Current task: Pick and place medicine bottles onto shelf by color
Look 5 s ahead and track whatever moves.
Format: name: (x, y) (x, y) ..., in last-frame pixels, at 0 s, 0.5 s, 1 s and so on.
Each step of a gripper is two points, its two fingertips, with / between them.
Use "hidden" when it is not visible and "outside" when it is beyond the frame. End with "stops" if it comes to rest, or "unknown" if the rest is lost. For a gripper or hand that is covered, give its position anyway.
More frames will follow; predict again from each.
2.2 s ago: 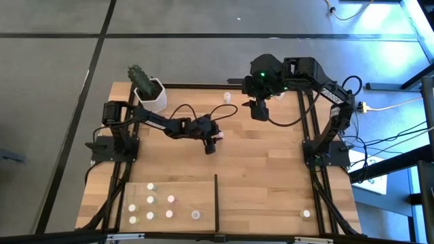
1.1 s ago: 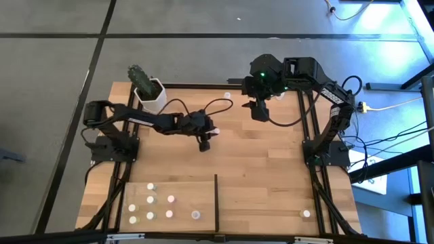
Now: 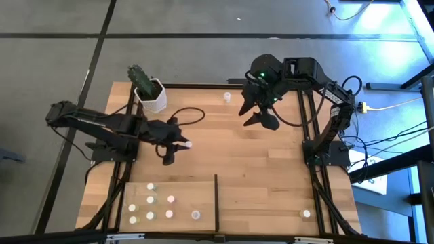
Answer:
pink bottle with white cap: (189, 144) (184, 155) (179, 160) (173, 170) (170, 178) (172, 181) (172, 183) stops
robot's left gripper: (190, 143)/(189, 147) (186, 153)/(185, 158) (180, 159)/(180, 163) (170, 172)/(170, 177) (170, 178)/(171, 183) (172, 181)/(173, 186) (172, 182)/(173, 186) (172, 180)/(174, 188) (172, 179)/(174, 189) (172, 169)/(173, 180) (179, 151)/(180, 161)

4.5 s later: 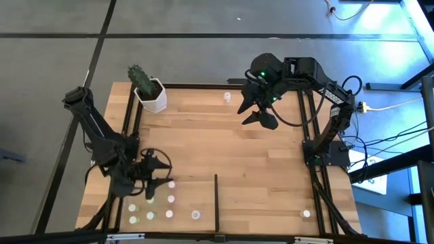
robot's left gripper: (172, 169)/(173, 180) (179, 151)/(180, 161) (183, 139)/(185, 149) (185, 127)/(187, 137) (185, 124)/(188, 134) (186, 124)/(188, 134) (187, 132)/(187, 142) (187, 142)/(184, 152) (187, 138)/(186, 149) stops
robot's right gripper: (242, 124)/(238, 114) (242, 124)/(238, 114) (241, 123)/(237, 113) (246, 122)/(247, 112) (253, 122)/(257, 112) (278, 161)/(281, 151) (293, 196)/(296, 186) (296, 200)/(297, 189) (288, 198)/(289, 187) (302, 208)/(300, 196) (304, 219)/(302, 206)

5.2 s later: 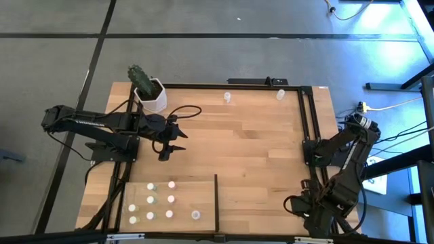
robot's right gripper: (306, 218)/(304, 206) (309, 223)/(307, 211) (307, 219)/(305, 208) (306, 221)/(304, 209) (306, 224)/(303, 210) (312, 227)/(308, 210) (309, 224)/(306, 208) (307, 221)/(305, 205) (305, 220)/(303, 208) (302, 215)/(302, 210) (288, 206)/(290, 201)

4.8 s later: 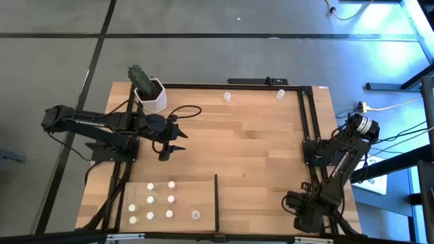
robot's right gripper: (296, 212)/(297, 206) (270, 187)/(273, 183) (241, 151)/(244, 147) (224, 141)/(226, 137) (223, 145)/(224, 140) stops

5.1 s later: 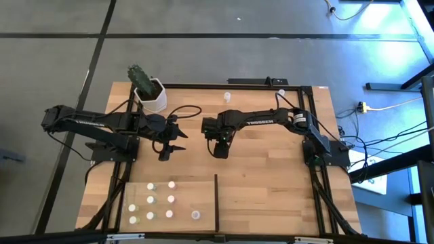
robot's left gripper: (187, 138)/(186, 149) (187, 138)/(186, 149) (187, 139)/(186, 149) (193, 140)/(192, 150) (212, 141)/(212, 151) (215, 141)/(216, 151) (218, 140)/(219, 149) stops
robot's right gripper: (221, 148)/(222, 141) (223, 148)/(225, 139) (218, 142)/(221, 133) (226, 131)/(229, 120) (235, 135)/(237, 122) stops

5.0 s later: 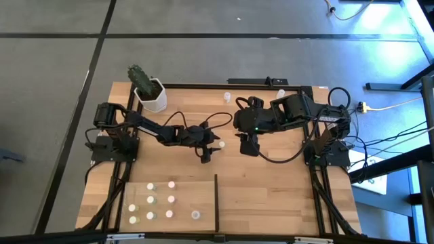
yellow bottle with white cap: (222, 145) (222, 145) (222, 145) (222, 145) (222, 145) (222, 145) (222, 145) (222, 145) (222, 145) (213, 145) (197, 146)
robot's left gripper: (220, 139)/(221, 149) (222, 141)/(222, 150) (222, 141)/(223, 150) (222, 138)/(223, 147) (222, 140)/(223, 149) (221, 142)/(222, 151) (224, 140)/(224, 149) (222, 141)/(223, 149) (223, 143)/(223, 148) (223, 142)/(223, 147) (212, 135)/(213, 140)

